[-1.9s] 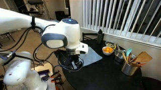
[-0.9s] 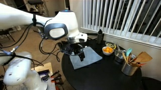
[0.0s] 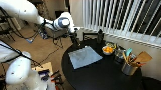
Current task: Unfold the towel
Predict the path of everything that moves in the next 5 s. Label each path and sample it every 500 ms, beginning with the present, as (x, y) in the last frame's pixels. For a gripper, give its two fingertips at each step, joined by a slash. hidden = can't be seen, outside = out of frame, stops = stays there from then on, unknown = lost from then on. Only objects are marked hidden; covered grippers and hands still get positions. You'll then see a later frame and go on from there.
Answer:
gripper: (80, 48)/(76, 47) (80, 48)/(76, 47) (81, 48)/(78, 47) (81, 46)/(80, 45) (81, 46)/(80, 45) (81, 48)/(79, 47) (81, 47)/(78, 47) (80, 48)/(78, 48) (81, 49)/(78, 49) (81, 50)/(79, 50) (82, 50)/(80, 50)

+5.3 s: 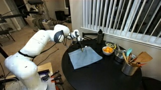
gripper: (83, 51)/(81, 51) (83, 50)/(81, 50) (82, 49)/(81, 49) (82, 50)/(81, 50) (82, 49)/(82, 49) (83, 49)/(83, 49) (85, 49)/(85, 49) (87, 52)/(87, 52) (89, 55)/(89, 55) (89, 56)/(89, 56) (95, 59)/(95, 59)

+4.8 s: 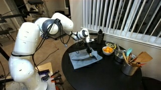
light blue towel: (85, 58) (85, 61) (86, 63) (87, 65) (88, 68) (92, 71) stops
gripper: (90, 56)/(90, 56) (101, 62)/(101, 62) (104, 66)/(104, 66) (105, 72)/(104, 72) (107, 80)/(107, 79) (108, 82)/(106, 80) (109, 81)/(105, 77) (103, 83)/(101, 76) (102, 84)/(101, 77) (102, 84)/(101, 77) (101, 85)/(102, 77)

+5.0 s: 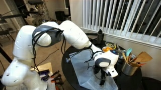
gripper: (101, 85)/(102, 77) (97, 87)/(100, 80) (93, 88)/(97, 82) (93, 87)/(97, 82) (94, 87)/(97, 81) (90, 88)/(93, 82) (89, 87)/(92, 80) (88, 88)/(90, 81) (88, 89)/(90, 82) outside/(87, 83) (84, 89)/(85, 82)

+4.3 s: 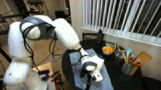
gripper: outside/(88, 83) outside/(85, 83) (84, 88)/(85, 81) (85, 87)/(85, 79) (85, 86)/(85, 78) (84, 86)/(85, 79) (84, 88)/(85, 80) outside/(85, 82) outside/(86, 85) outside/(86, 87) outside

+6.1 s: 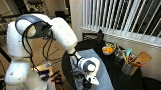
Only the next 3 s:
gripper: outside outside outside outside outside (87, 89)/(91, 81) (87, 79)/(90, 71)

